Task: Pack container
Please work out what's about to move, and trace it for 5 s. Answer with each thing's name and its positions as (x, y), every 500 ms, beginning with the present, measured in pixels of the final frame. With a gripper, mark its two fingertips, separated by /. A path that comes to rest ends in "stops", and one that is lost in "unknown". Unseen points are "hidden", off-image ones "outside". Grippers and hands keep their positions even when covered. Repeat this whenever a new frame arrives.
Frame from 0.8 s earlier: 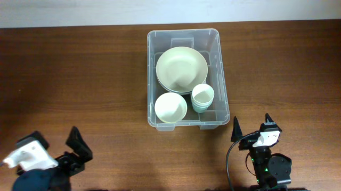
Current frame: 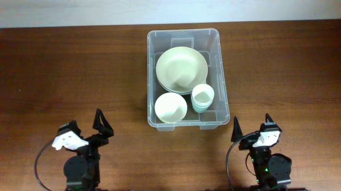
robot's left gripper: (73, 121)/(98, 110) (78, 127)/(102, 117) (75, 126)/(103, 118) stops

